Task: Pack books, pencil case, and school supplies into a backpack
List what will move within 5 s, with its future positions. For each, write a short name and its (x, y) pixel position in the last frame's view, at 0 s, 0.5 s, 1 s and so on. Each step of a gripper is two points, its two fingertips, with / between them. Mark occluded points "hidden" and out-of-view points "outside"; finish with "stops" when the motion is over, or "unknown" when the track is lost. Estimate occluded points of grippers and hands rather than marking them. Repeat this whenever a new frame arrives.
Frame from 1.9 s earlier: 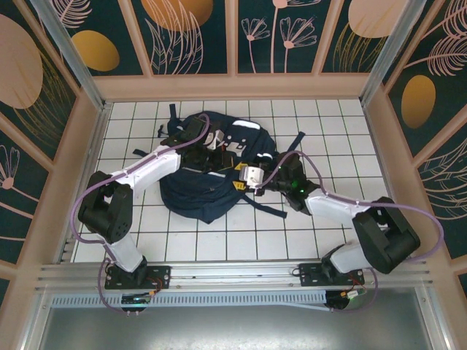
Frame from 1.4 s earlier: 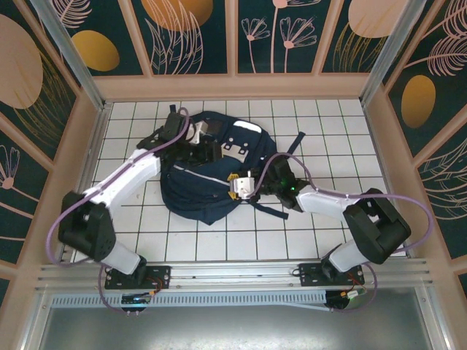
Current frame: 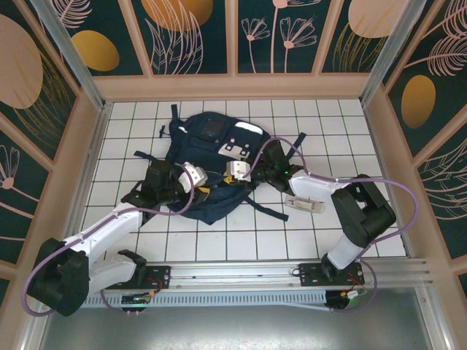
navy blue backpack: (216, 166) (216, 167) (217, 167) (221, 166) (226, 165) (227, 164) (228, 165) (225, 169) (223, 168) (227, 171) (225, 178)
left gripper: (209, 191)/(202, 179) (209, 197)/(207, 190) (208, 198)/(206, 192) (208, 195)/(206, 191) (209, 193)/(206, 189) (207, 189)/(204, 185) (190, 182)/(188, 179) (188, 182)/(186, 177) (182, 177)/(180, 173) (184, 175)/(181, 171) (181, 182)/(165, 157)
right gripper: (225, 180)/(225, 174) (225, 179)/(225, 174) (225, 179)/(225, 173) (224, 182)/(225, 176) (224, 186)/(225, 180) (225, 187)/(225, 182) (222, 191)/(222, 181) (206, 194)/(207, 176) (212, 186)/(212, 178) (225, 189)/(224, 182) (232, 197)/(228, 177)

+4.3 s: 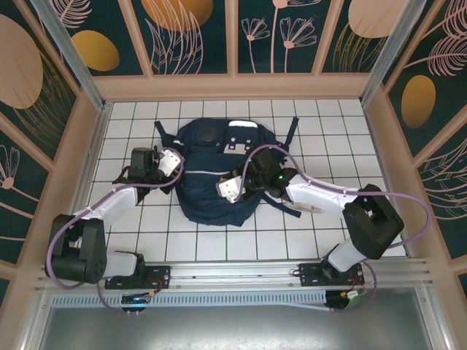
navy blue backpack: (225, 170) (226, 175) (224, 179) (224, 178) (225, 177) (230, 182) (233, 184) (225, 181) (231, 179) (245, 168) (246, 172)
clear plastic stationery case: (304, 205) (304, 205) (304, 205) (304, 205) (304, 205) (305, 207) (308, 204) (311, 190) (321, 152) (271, 170) (256, 171)
left gripper: (181, 174)/(179, 169) (183, 179)/(174, 164) (190, 192)/(176, 161) (204, 191)/(199, 169) (205, 171)/(203, 167) (211, 179)/(209, 176) (213, 180)/(210, 177) (204, 160)/(201, 158) (212, 171)/(209, 168) (233, 168)/(231, 165) (234, 170)/(232, 167)
right gripper: (223, 185)/(222, 179) (229, 194)/(227, 181) (235, 192)/(234, 171) (245, 172)/(248, 157) (279, 177)/(277, 162) (309, 208)/(302, 190) (310, 203)/(303, 191) (314, 189)/(308, 176) (321, 156)/(317, 147) (279, 168)/(275, 157) (277, 174)/(270, 158)

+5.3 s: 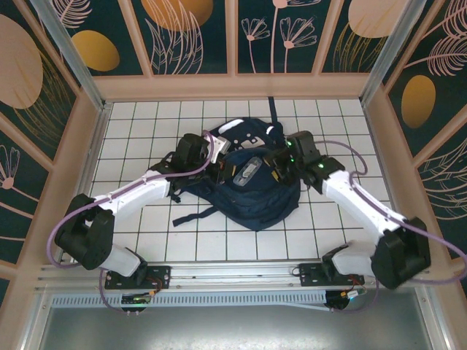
navy blue backpack: (247, 174) (246, 174) (244, 170) (242, 167) (238, 167) (234, 166) (231, 167) stops
clear plastic stationery case: (247, 171) (248, 170) (248, 161) (249, 158) (244, 157) (239, 157) (235, 157) (235, 158) stops
purple pen: (341, 247) hidden hidden (340, 248) (339, 249) (337, 251) (335, 250) (333, 247) (332, 244) (318, 230) (295, 209)
left gripper: (235, 171)/(233, 168) (236, 173)/(233, 170) (235, 171)/(233, 168) (233, 164)/(231, 162) (229, 163)/(226, 160) (224, 161)/(222, 158) (221, 161)/(219, 158) (220, 163)/(217, 160) stops
right gripper: (276, 178)/(266, 159) (258, 187)/(251, 174) (265, 179)/(259, 163) (321, 197)/(312, 171) (338, 210)/(333, 188) (354, 223)/(354, 206) (360, 231)/(362, 217) (350, 233)/(350, 219) (340, 235)/(337, 222) (324, 224)/(320, 212) (305, 204)/(301, 194)

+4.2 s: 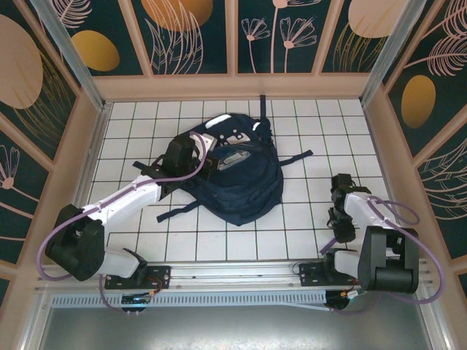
purple pen: (331, 243) (308, 222) (285, 201) (258, 178) (238, 168) hidden hidden hidden hidden hidden hidden
left gripper: (218, 166)/(216, 163) (218, 166)/(216, 163) (219, 167)/(217, 164) (220, 167)/(217, 164) (224, 168)/(221, 163) (241, 176)/(232, 161) (227, 152)/(218, 143) (231, 194)/(223, 182) (226, 199)/(223, 176) (236, 199)/(234, 180) (248, 192)/(246, 186)
right gripper: (336, 236)/(332, 223) (317, 216)/(312, 205) (297, 196)/(293, 186) (271, 174)/(268, 165) (260, 174)/(253, 157) (269, 175)/(265, 168) (266, 179)/(265, 174) (269, 152)/(269, 146) (278, 165)/(279, 159) (269, 187)/(269, 181) (259, 195)/(260, 189)

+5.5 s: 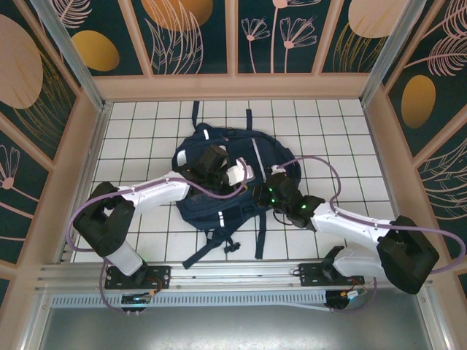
navy blue backpack: (234, 176) (224, 179) (212, 163) (227, 160) (231, 163) (230, 164) (229, 165) (226, 166) (219, 164) (210, 170) (207, 169)
left gripper: (247, 189)/(244, 184) (236, 191)/(235, 186) (214, 171)/(212, 168) (208, 166)/(202, 162) (206, 173)/(200, 167) (205, 176)/(200, 170) (203, 174)/(198, 168) (197, 173)/(193, 166) (188, 165)/(184, 157) (179, 157)/(173, 153) (176, 180)/(170, 174)
right gripper: (255, 196)/(255, 190) (266, 192)/(266, 185) (247, 195)/(246, 189) (224, 201)/(222, 196) (218, 205)/(215, 199) (213, 205)/(210, 200) (206, 205)/(203, 200) (228, 206)/(225, 200) (238, 202)/(235, 196) (197, 215)/(194, 209) (197, 213)/(193, 207)

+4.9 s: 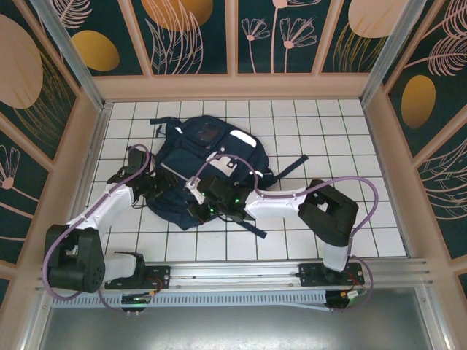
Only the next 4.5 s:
navy blue backpack: (207, 170) (207, 164) (207, 158) (207, 157) (207, 158) (218, 162) (236, 168) (247, 172) stops
left gripper: (176, 181)/(169, 175) (179, 176)/(173, 170) (182, 172)/(177, 165) (174, 160)/(169, 155) (164, 147)/(159, 143) (161, 147)/(146, 146) (162, 157)/(132, 158) (161, 162)/(123, 166) (158, 160)/(120, 165) (156, 158)/(118, 165)
right gripper: (193, 215)/(189, 209) (212, 204)/(209, 197) (232, 192)/(229, 185) (238, 186)/(236, 180) (241, 182)/(240, 176) (264, 178)/(274, 177) (300, 174)/(329, 181) (320, 169)/(360, 180) (317, 161)/(356, 171) (316, 157)/(353, 166)

